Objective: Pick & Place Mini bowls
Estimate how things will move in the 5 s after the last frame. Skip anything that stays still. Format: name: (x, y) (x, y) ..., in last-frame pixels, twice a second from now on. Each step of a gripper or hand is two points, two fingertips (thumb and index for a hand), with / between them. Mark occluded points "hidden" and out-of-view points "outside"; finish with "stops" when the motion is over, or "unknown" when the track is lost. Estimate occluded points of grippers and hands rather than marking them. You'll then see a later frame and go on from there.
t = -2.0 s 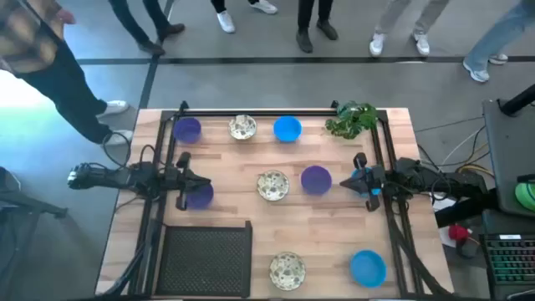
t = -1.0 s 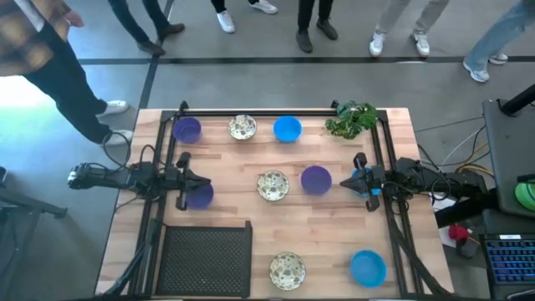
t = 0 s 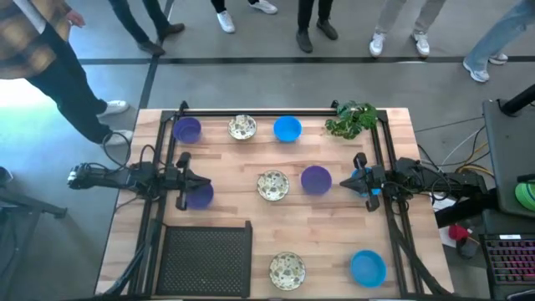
hand on the right: (74, 23)/(84, 25) (74, 23)/(84, 25) (72, 22)/(82, 25) (70, 20)/(80, 22) (71, 20)/(80, 23) (74, 20)/(81, 24) (75, 20)/(81, 25) (76, 17)/(83, 22) (77, 11)/(85, 18) (79, 6)/(85, 14) (74, 15)/(82, 20)
robot's left gripper: (211, 183)/(211, 183) (211, 183)/(211, 183) (211, 183)/(211, 183) (211, 181)/(211, 181) (208, 174)/(208, 174) (207, 158)/(207, 158) (212, 149)/(212, 149) (213, 130)/(213, 130) (214, 120)/(214, 120) (219, 123)/(220, 123) (219, 129)/(225, 130)
robot's right gripper: (341, 184)/(341, 184) (341, 184)/(341, 184) (341, 184)/(341, 184) (346, 179)/(346, 179) (346, 166)/(346, 166) (348, 148)/(348, 148) stops

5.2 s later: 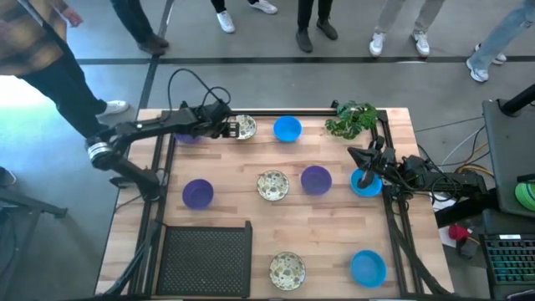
white patterned bowl: (242, 127) (242, 127) (242, 127) (242, 127) (242, 128) (244, 131) (243, 131) (236, 134) (224, 139) (213, 144) (201, 158)
hand on the left: (7, 23)/(12, 32) (23, 29)/(30, 38) outside outside outside outside outside outside outside (48, 2)/(55, 7) (47, 2)/(53, 8)
hand on the right: (71, 22)/(80, 24) (73, 21)/(83, 22) (72, 21)/(82, 23) (70, 20)/(80, 22) (69, 19)/(77, 21) (74, 18)/(83, 21) (73, 19)/(83, 22) (69, 21)/(78, 25) (65, 23)/(73, 28) (60, 24)/(67, 31) (59, 27)/(65, 35)
robot's left gripper: (219, 130)/(226, 130) (222, 128)/(229, 128) (225, 132)/(232, 132) (227, 133)/(233, 133) (228, 134)/(232, 133) (231, 132)/(232, 132) (231, 131)/(231, 131) (228, 126)/(228, 126) (213, 124)/(213, 124) (201, 136)/(201, 136) (193, 148)/(193, 148)

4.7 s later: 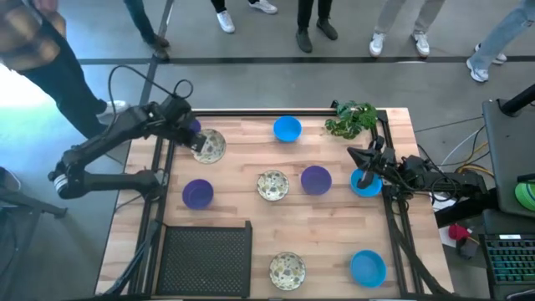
white patterned bowl: (208, 146) (197, 165) (189, 189) (190, 216) (195, 239) (190, 253) (183, 268) (180, 279) (178, 283) stops
hand on the left: (48, 2)/(55, 7) (46, 2)/(51, 9) (47, 2)/(53, 10) (55, 2)/(60, 11) outside outside (37, 30)/(40, 43) (46, 74)/(48, 87) (43, 39)/(44, 52) (38, 33)/(38, 48) (37, 35)/(38, 48)
hand on the right: (59, 25)/(64, 33) (60, 28)/(66, 36) (61, 28)/(67, 36) (62, 24)/(69, 32) (71, 15)/(79, 21) (76, 20)/(84, 24) (79, 22)/(86, 26) (77, 19)/(83, 25) (81, 15)/(88, 20) (84, 10)/(91, 13) (76, 13)/(83, 17)
robot's left gripper: (198, 140)/(198, 140) (192, 156)/(192, 156) (189, 176)/(189, 176) (194, 202)/(194, 202) (197, 224)/(197, 224) (192, 237)/(192, 237) (188, 251)/(188, 251) (184, 262)/(184, 262) (183, 267)/(183, 267) stops

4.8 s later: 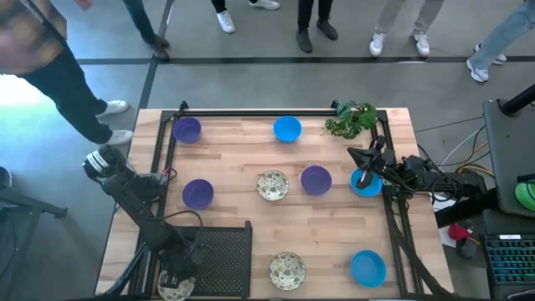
hand on the left: (35, 48)/(35, 64) (39, 15)/(42, 25) (38, 6)/(42, 16) (34, 14)/(37, 25) (31, 22)/(31, 35) outside outside outside outside outside outside
hand on the right: (83, 7)/(89, 9) (66, 22)/(73, 28) (62, 26)/(69, 33) (66, 23)/(74, 29) (69, 21)/(79, 24) (69, 23)/(79, 26) (72, 21)/(82, 23) stops
robot's left gripper: (182, 265)/(181, 266) (182, 264)/(181, 266) (183, 263)/(181, 268) (179, 264)/(176, 270) (171, 260)/(169, 265) (171, 238)/(172, 244) (190, 211)/(193, 215) (185, 191)/(190, 192) (184, 188)/(189, 189) (184, 185)/(189, 185) (183, 179)/(188, 179)
robot's right gripper: (348, 149)/(348, 149) (348, 149)/(348, 149) (348, 149)/(348, 149) (348, 149)/(348, 149) (348, 149)/(348, 149) (348, 149)/(348, 149) (348, 149)/(348, 149) (347, 150)/(347, 150) (343, 160)/(343, 160) (335, 171)/(335, 171) (327, 175)/(327, 175)

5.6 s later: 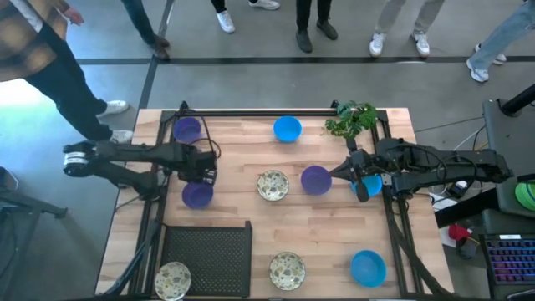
purple bowl: (198, 194) (198, 195) (198, 196) (197, 197) (203, 196) (208, 195) (214, 193) (211, 206) (210, 220) (217, 242) (218, 260)
hand on the right: (73, 21)/(83, 23) (73, 21)/(83, 24) (74, 21)/(84, 24) (74, 22)/(84, 24) (70, 22)/(79, 25) (66, 22)/(73, 26) (61, 22)/(68, 27) (63, 21)/(71, 24) stops
robot's left gripper: (194, 177)/(198, 178) (195, 179)/(200, 180) (197, 178)/(201, 181) (197, 179)/(201, 182) (198, 180)/(201, 183) (199, 183)/(199, 183) (205, 182)/(205, 182) (202, 187)/(202, 187) (206, 206)/(206, 206) (215, 227)/(215, 227) (216, 244)/(216, 244)

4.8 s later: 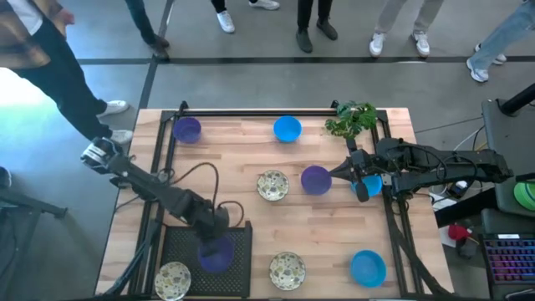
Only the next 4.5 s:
purple bowl: (216, 253) (222, 270) (222, 278) stops
hand on the left: outside outside outside outside outside (37, 78)/(43, 86) (42, 85)/(47, 93) (44, 92)/(48, 100) (44, 99)/(49, 107) (45, 106)/(50, 114)
hand on the right: (64, 22)/(74, 23) (65, 20)/(74, 22) (66, 20)/(75, 22) (67, 21)/(76, 23) (67, 23)/(76, 26) (72, 19)/(81, 22) (68, 22)/(78, 25) (66, 27)/(75, 30) (64, 32)/(72, 36) (62, 37)/(69, 42)
robot's left gripper: (214, 237)/(214, 237) (221, 251)/(221, 251) (220, 260)/(220, 260) (220, 260)/(220, 261) (220, 259)/(220, 262) (220, 258)/(221, 263) (222, 241)/(224, 246) (228, 187)/(232, 190) (220, 149)/(224, 152) (216, 142)/(220, 145)
robot's right gripper: (327, 175)/(327, 175) (327, 175)/(327, 175) (327, 175)/(327, 175) (327, 175)/(327, 175) (327, 175)/(327, 175) (327, 175)/(327, 175) (326, 171)/(326, 171) (320, 141)/(320, 141) (303, 126)/(303, 126) (295, 128)/(296, 128)

